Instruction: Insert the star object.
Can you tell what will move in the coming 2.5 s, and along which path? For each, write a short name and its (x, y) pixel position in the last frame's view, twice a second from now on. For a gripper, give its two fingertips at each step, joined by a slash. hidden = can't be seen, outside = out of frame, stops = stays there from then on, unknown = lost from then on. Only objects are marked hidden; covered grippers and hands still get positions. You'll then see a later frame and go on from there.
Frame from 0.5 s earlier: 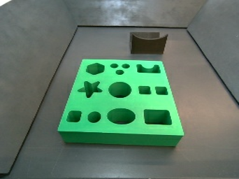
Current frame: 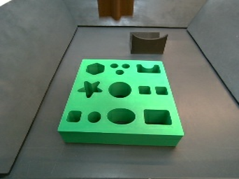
brown star peg: (116, 2) (105, 28) (94, 54) (89, 71) (86, 72) (90, 74)
robot gripper: outside outside (78, 60)/(105, 64) (78, 67)/(104, 71) (75, 65)/(100, 71) (80, 65)/(104, 75)

